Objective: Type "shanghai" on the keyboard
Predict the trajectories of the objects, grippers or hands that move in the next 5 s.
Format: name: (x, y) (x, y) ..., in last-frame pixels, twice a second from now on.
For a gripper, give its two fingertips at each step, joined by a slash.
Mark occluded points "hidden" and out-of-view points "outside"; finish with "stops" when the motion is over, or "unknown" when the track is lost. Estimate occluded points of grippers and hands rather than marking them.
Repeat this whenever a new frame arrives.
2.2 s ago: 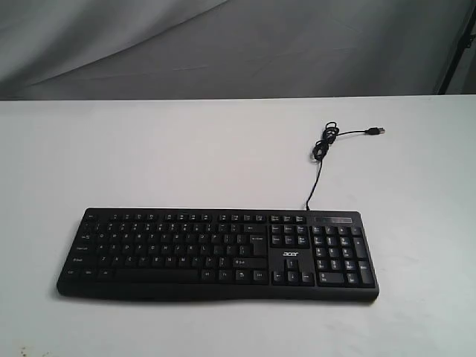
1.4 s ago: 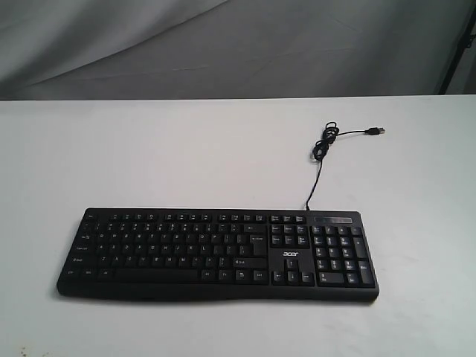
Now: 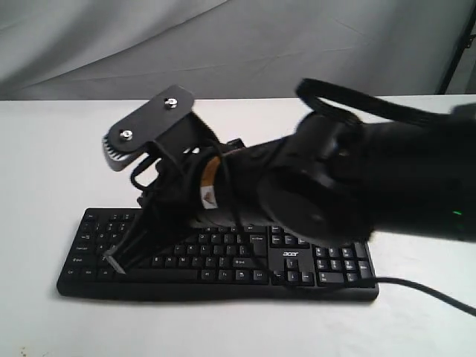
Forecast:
robot's right gripper: (143, 201)/(143, 201) (94, 238)/(94, 238) (94, 221)/(94, 221) (102, 233)/(102, 233) (99, 243)/(99, 243) (105, 243)/(105, 243) (106, 245)/(106, 245) (148, 233)/(148, 233) (159, 237)/(159, 237) (162, 243)/(162, 243) (162, 243)/(162, 243)

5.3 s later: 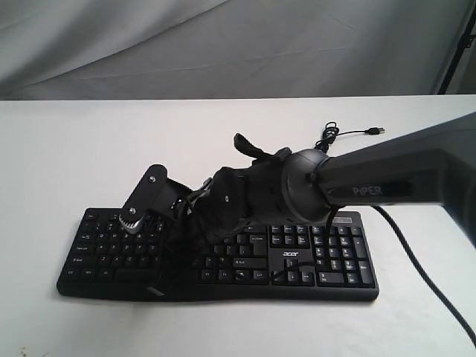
robot's right gripper: (165, 245)/(165, 245) (165, 243)/(165, 243) (145, 236)/(145, 236) (95, 241)/(95, 241) (94, 244)/(94, 244) (88, 237)/(88, 237) (161, 245)/(161, 245) (164, 249)/(164, 249) (164, 251)/(164, 251) (167, 259)/(167, 259) (148, 238)/(148, 238)

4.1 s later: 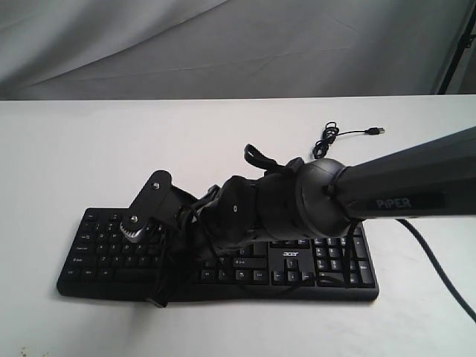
robot's right gripper: (165, 252)/(165, 252) (166, 259)/(166, 259) (143, 235)/(143, 235) (147, 243)/(147, 243) (150, 244)/(150, 244) (147, 238)/(147, 238) (159, 240)/(159, 240) (162, 241)/(162, 241) (164, 244)/(164, 244) (98, 232)/(98, 232) (92, 243)/(92, 243)

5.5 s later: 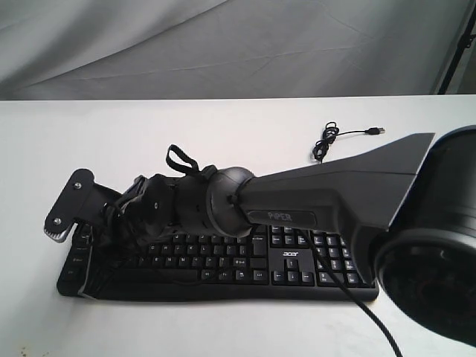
robot's right gripper: (94, 244)/(94, 244) (96, 245)/(96, 245) (132, 225)/(132, 225) (189, 222)/(189, 222) (193, 229)/(193, 229) (193, 229)/(193, 229) (194, 196)/(194, 196) (289, 283)/(289, 283) (308, 219)/(308, 219) (467, 168)/(467, 168) outside

